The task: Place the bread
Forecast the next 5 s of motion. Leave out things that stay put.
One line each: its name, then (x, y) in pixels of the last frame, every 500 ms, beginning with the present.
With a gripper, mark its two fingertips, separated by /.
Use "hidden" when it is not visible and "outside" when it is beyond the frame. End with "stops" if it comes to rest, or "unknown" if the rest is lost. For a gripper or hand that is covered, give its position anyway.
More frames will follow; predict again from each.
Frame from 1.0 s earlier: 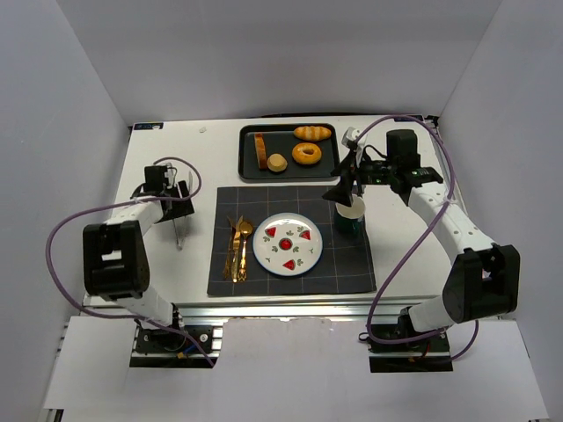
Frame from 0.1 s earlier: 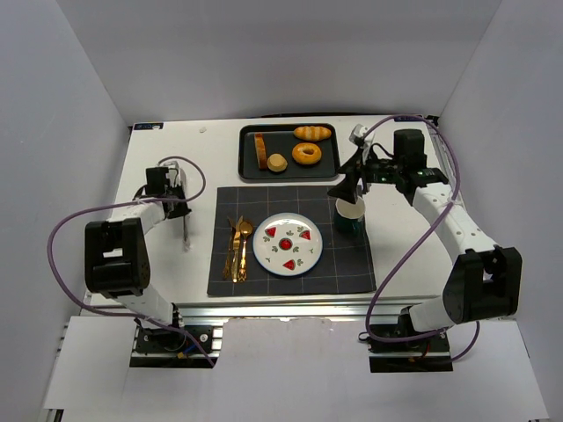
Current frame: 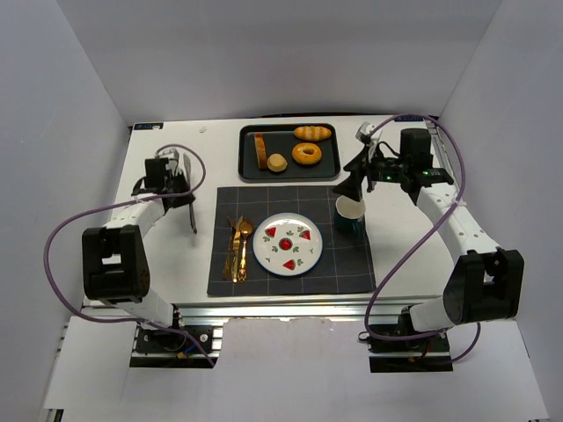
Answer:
bread slice: (260, 150) (260, 150) (260, 150) (260, 150) (260, 150) (259, 150) (258, 142) (271, 167) (312, 236) (299, 236) (288, 228)
metal tongs: (189, 193) (233, 153) (236, 156) (241, 165) (243, 163) (244, 166) (241, 157) (248, 188) (279, 257) (275, 259) (267, 253)
robot's left gripper: (193, 197)/(194, 197) (231, 159)/(239, 156) (234, 162)/(242, 158) (240, 172)/(248, 168) (241, 168)/(249, 165) (244, 168)/(247, 167) (244, 164)/(245, 164) (245, 181)/(245, 181) (279, 258)/(279, 258) (276, 264)/(277, 264) (267, 255)/(268, 256)
robot's right gripper: (332, 189)/(342, 169) (337, 182)/(349, 163) (339, 185)/(350, 166) (339, 185)/(350, 167) (340, 185)/(351, 166) (340, 185)/(351, 166) (341, 185)/(352, 166) (341, 185)/(352, 166) (342, 180)/(353, 161) stops

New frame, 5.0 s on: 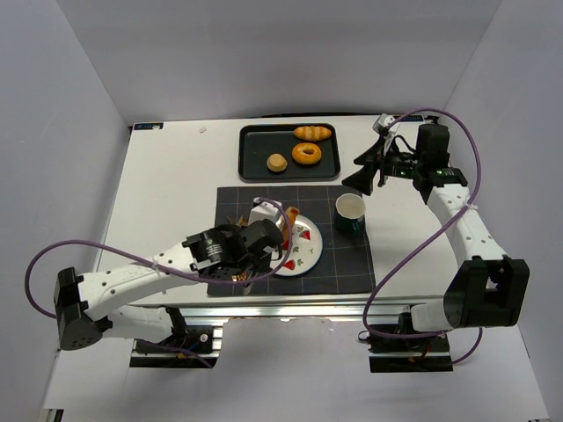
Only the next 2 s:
bread slice: (288, 228) (296, 235) stops
metal tongs: (267, 253) (271, 259) (263, 252) (193, 219) (191, 227)
robot's left gripper: (268, 257)/(269, 257) (268, 262)/(278, 265) (261, 248)/(264, 248) (195, 225)/(199, 224) (182, 230)/(200, 226)
robot's right gripper: (342, 180)/(353, 162) (342, 182)/(353, 164) (342, 183)/(353, 164) (342, 188)/(352, 168) (341, 192)/(354, 174)

